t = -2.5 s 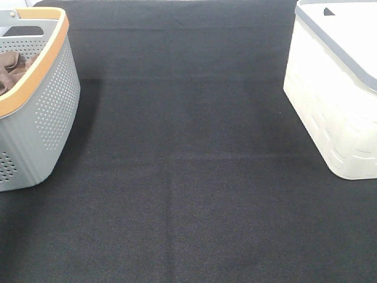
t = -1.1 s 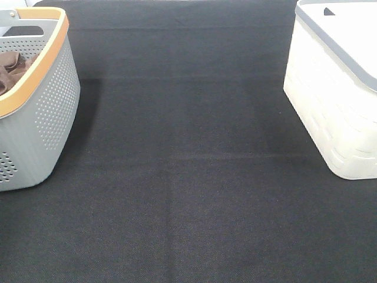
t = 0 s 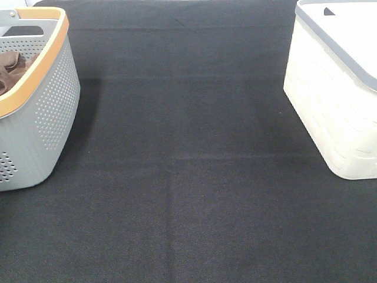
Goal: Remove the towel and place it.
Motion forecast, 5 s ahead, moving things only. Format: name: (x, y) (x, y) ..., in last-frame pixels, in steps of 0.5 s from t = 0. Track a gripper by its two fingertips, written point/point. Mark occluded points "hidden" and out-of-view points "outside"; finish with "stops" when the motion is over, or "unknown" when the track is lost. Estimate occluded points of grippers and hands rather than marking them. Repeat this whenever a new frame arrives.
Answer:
brown towel: (6, 80) (6, 80) (6, 79) (6, 73) (8, 53) (6, 46) (28, 27) (94, 27) (133, 35) (134, 35) (126, 34)

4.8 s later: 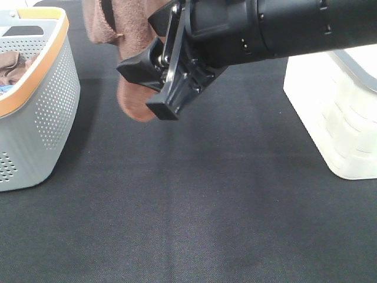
brown towel: (134, 35) (117, 33) (156, 38) (146, 40) (144, 40) (148, 39) (150, 40) (150, 44) (154, 36) (150, 45) (157, 49)
right gripper: (118, 68)/(148, 20) (112, 75)/(149, 33) (108, 109)/(145, 69) (123, 66)/(141, 49) (128, 57)/(142, 45) (132, 61)/(147, 50) (138, 51)/(154, 42) (162, 59)/(169, 51) (172, 57)/(177, 50) (184, 51)/(188, 46) (197, 41)/(200, 37)

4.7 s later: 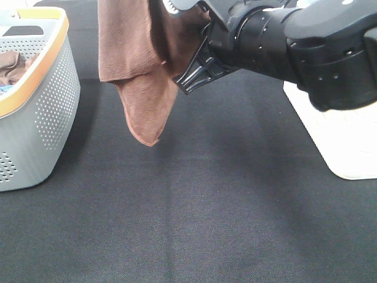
brown towel: (148, 50) (164, 48) (178, 45) (181, 41) (184, 37) (182, 30) (191, 39) (196, 56) (207, 73) (195, 72) (182, 69)
left gripper: outside outside outside outside outside outside outside (136, 24)/(139, 27) (138, 62)/(141, 65) (128, 55)/(131, 57) (118, 47)/(121, 48)
right gripper: (190, 48)/(193, 44) (203, 35)/(206, 31) (215, 24)/(218, 20) outside outside outside outside (246, 21)/(248, 18) (242, 40)/(246, 38) (219, 36)/(222, 33) (193, 29)/(196, 26)

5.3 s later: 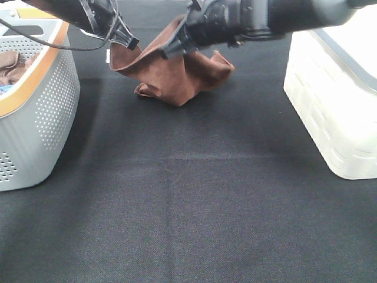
brown towel: (173, 70) (172, 84) (164, 91) (169, 106) (188, 81) (195, 44) (183, 37) (189, 58) (196, 79) (200, 97) (193, 107)
left gripper: (115, 45)/(118, 46) (115, 44)/(118, 45) (115, 43)/(118, 44) (116, 46)/(119, 48) (119, 45)/(122, 46) (123, 4)/(125, 5) outside outside outside (114, 107)/(118, 106) (107, 123)/(112, 122)
right gripper: (180, 31)/(183, 28) (194, 70)/(197, 67) (177, 70)/(180, 66) (195, 98)/(198, 96) (234, 39)/(238, 37) (243, 5)/(246, 3) outside outside outside (256, 100)/(260, 100) (255, 116)/(259, 115)

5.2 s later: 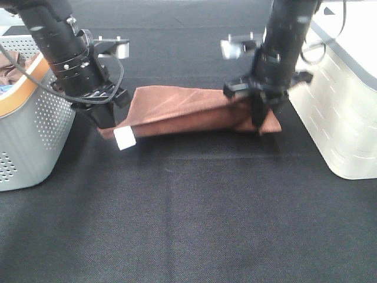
brown towel: (190, 112) (194, 127) (194, 138) (193, 149) stops
left gripper: (105, 130)/(111, 129) (106, 147)/(112, 146) (107, 152)/(115, 153) (96, 148)/(123, 159) (98, 117)/(133, 124) (110, 24)/(147, 32) outside outside outside outside outside
right gripper: (256, 126)/(260, 126) (267, 167)/(273, 166) (254, 170)/(288, 162) (248, 163)/(284, 156) (247, 135)/(284, 131) (259, 93)/(300, 89) (292, 44)/(339, 41) outside outside outside outside

